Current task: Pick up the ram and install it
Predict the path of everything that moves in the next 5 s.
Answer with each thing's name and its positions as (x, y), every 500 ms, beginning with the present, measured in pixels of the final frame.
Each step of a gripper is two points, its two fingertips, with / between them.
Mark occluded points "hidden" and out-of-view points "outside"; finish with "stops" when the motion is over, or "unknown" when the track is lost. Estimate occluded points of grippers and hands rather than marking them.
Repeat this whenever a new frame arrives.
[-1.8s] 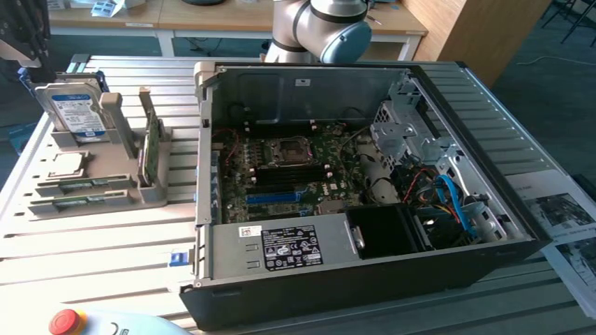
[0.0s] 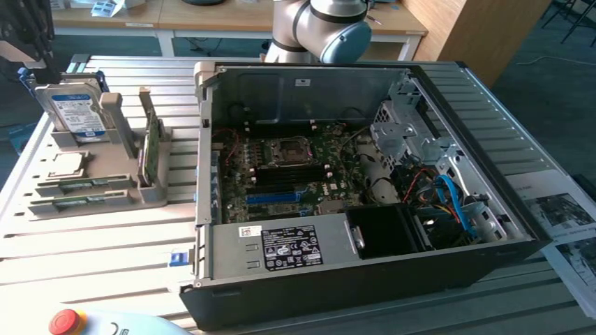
gripper: (53, 85)/(53, 85) (54, 85)/(54, 86) (54, 85)/(54, 86) (54, 86)/(53, 86) (52, 87)/(52, 87) (51, 89)/(51, 89) (50, 90)/(50, 90) (51, 92)/(51, 92) (53, 97)/(53, 97) (54, 101)/(54, 101) (55, 103)/(55, 103)

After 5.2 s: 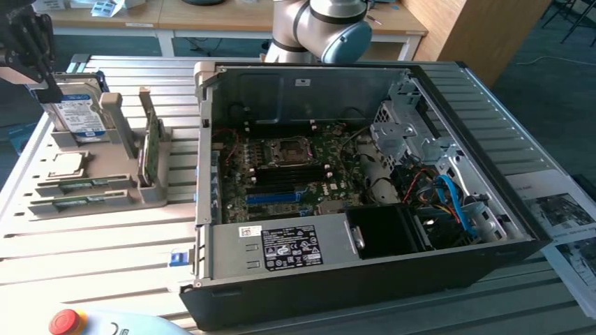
gripper: (55, 103)/(55, 103) (55, 103)/(55, 103) (56, 102)/(54, 105) (57, 101)/(53, 107) (57, 101)/(53, 107) (57, 101)/(54, 107) (60, 109)/(57, 115) (62, 114)/(59, 120) (65, 119)/(62, 125) (67, 124)/(64, 130) (69, 128)/(66, 135)

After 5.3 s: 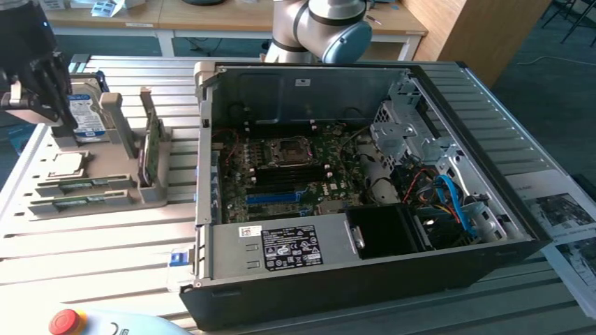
gripper: (70, 131)/(68, 137) (72, 135)/(70, 142) (74, 140)/(72, 146) (76, 143)/(74, 149) (78, 147)/(76, 153) (80, 150)/(78, 156) (82, 154)/(80, 160) (84, 158)/(82, 164) stops

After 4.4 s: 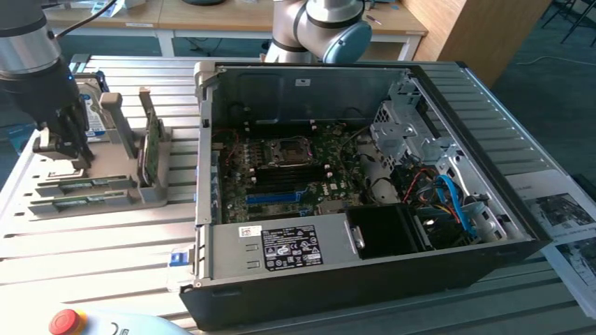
gripper: (86, 162)/(84, 168) (86, 162)/(84, 168) (85, 165)/(83, 171) (84, 168)/(82, 175) (83, 172)/(81, 178) (82, 175)/(80, 181) (82, 175)/(80, 181) (83, 176)/(80, 182) stops

